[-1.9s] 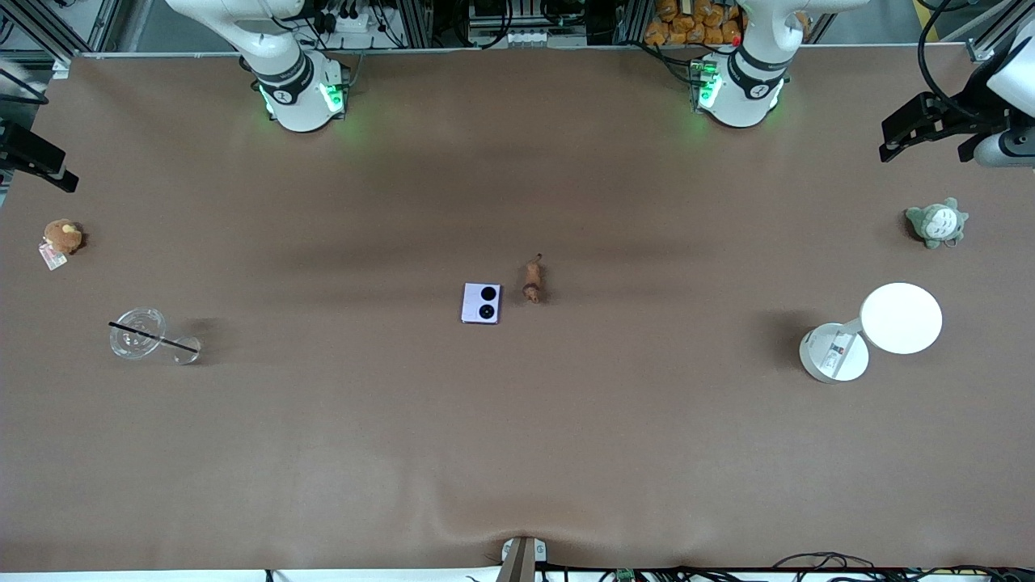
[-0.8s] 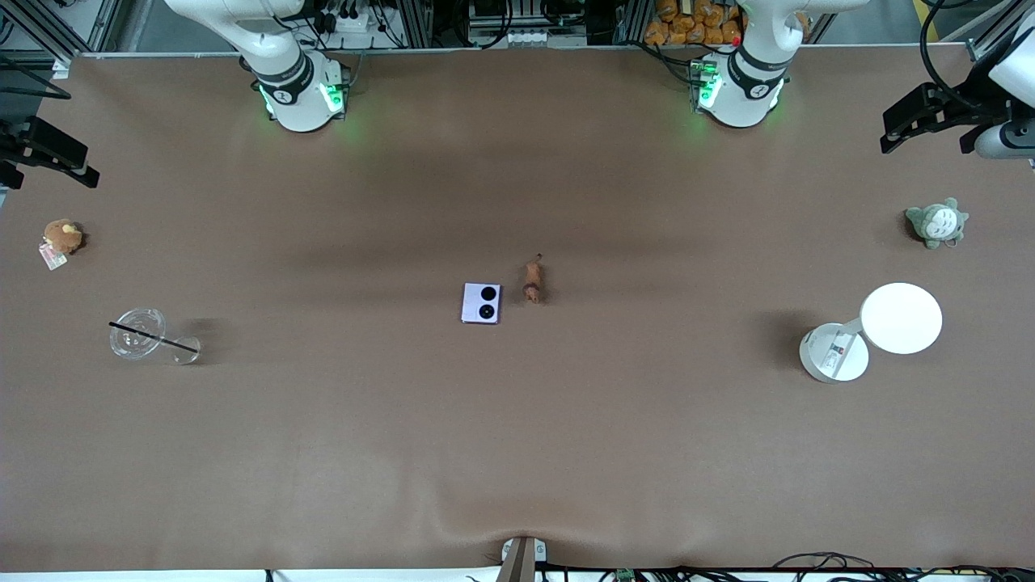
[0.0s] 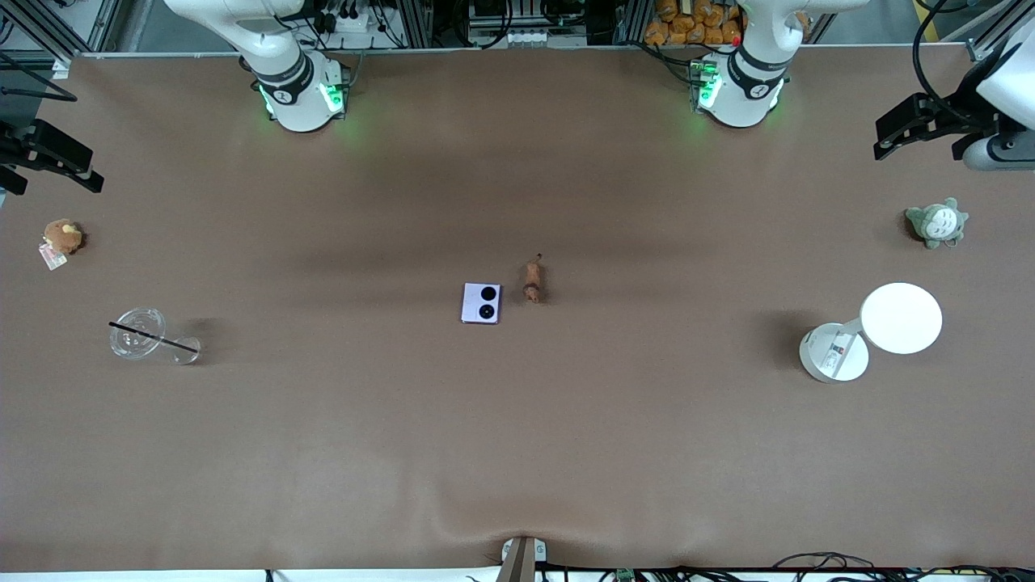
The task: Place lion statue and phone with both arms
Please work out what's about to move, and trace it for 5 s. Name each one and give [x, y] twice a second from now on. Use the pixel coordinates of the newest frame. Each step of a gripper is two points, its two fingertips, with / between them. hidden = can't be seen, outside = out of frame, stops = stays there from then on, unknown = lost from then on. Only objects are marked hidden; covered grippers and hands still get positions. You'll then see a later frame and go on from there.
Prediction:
robot's left gripper: [876, 159]/[949, 157] [837, 176]/[908, 179] [750, 205]/[815, 208] [669, 230]/[728, 233] [615, 252]/[669, 252] [548, 263]/[598, 264] [507, 272]/[551, 274] [513, 276]/[554, 279] [517, 278]/[550, 280] [526, 284]/[543, 284] [540, 295]/[555, 295]
robot's right gripper: [29, 190]/[100, 187] [32, 230]/[102, 228] [26, 267]/[92, 270] [114, 308]/[174, 304] [186, 321]/[235, 320] [211, 298]/[256, 308] [307, 300]/[354, 299] [327, 319]/[371, 311] [354, 330]/[398, 325] [393, 325]/[436, 326] [405, 319]/[448, 321]

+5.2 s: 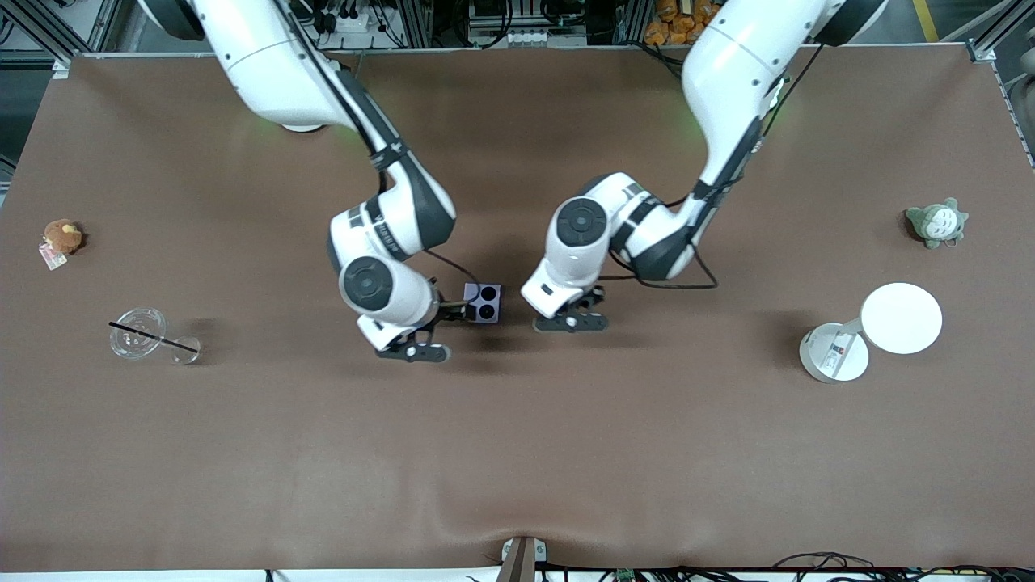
lavender flip phone: [480, 302] [480, 302] [480, 302] [480, 302] [476, 307] [414, 329] [301, 349] [243, 355] [234, 361] [231, 374] [228, 377]
robot's left gripper: [556, 309]/[571, 309] [617, 340]/[633, 343] [689, 357]/[705, 362] [727, 359]/[743, 364] [754, 356]/[770, 360] [761, 355]/[777, 359] [770, 356]/[786, 360] [771, 356]/[787, 361] [769, 357]/[794, 364] [762, 358]/[807, 371] [756, 350]/[804, 367]
robot's right gripper: [422, 313]/[465, 315] [438, 313]/[480, 313] [458, 310]/[499, 313] [460, 313]/[500, 315] [463, 313]/[498, 314] [409, 341]/[445, 347] [265, 362]/[305, 365] [208, 372]/[249, 368] [222, 375]/[260, 372] [217, 393]/[254, 391] [203, 389]/[240, 388]

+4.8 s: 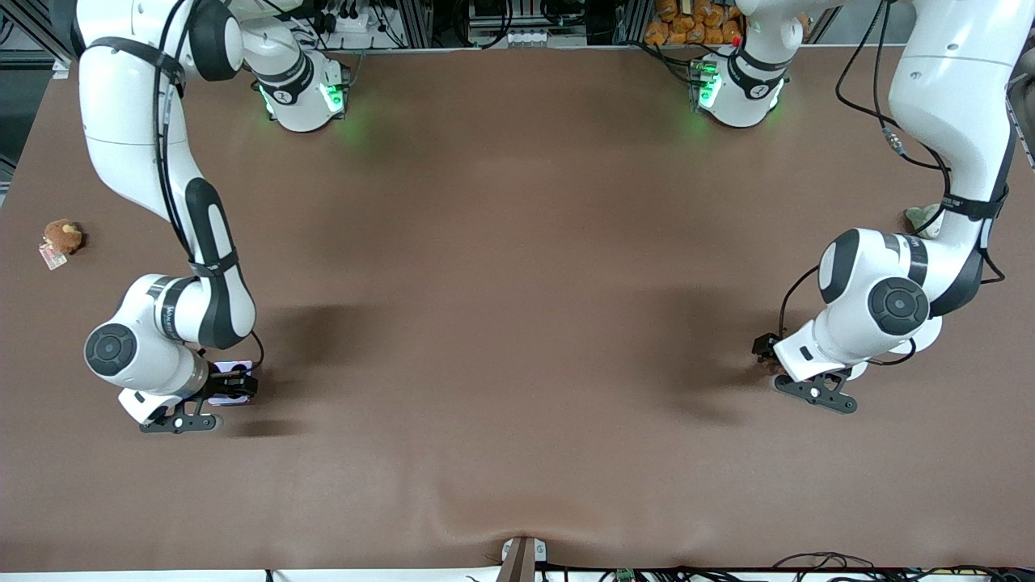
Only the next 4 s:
robot's left gripper: [763, 359]/[810, 374] [752, 342]/[801, 359] [751, 316]/[805, 331] [775, 270]/[834, 282] [835, 230]/[904, 238] [892, 194]/[969, 197] [899, 150]/[974, 149] [909, 162]/[985, 159] [905, 169]/[979, 162]
robot's right gripper: [211, 395]/[248, 393] [201, 380]/[237, 381] [205, 374]/[240, 374] [204, 371]/[245, 371] [158, 412]/[207, 408] [85, 327]/[142, 319] [35, 233]/[99, 227] [27, 185]/[93, 184] [20, 184]/[89, 185]

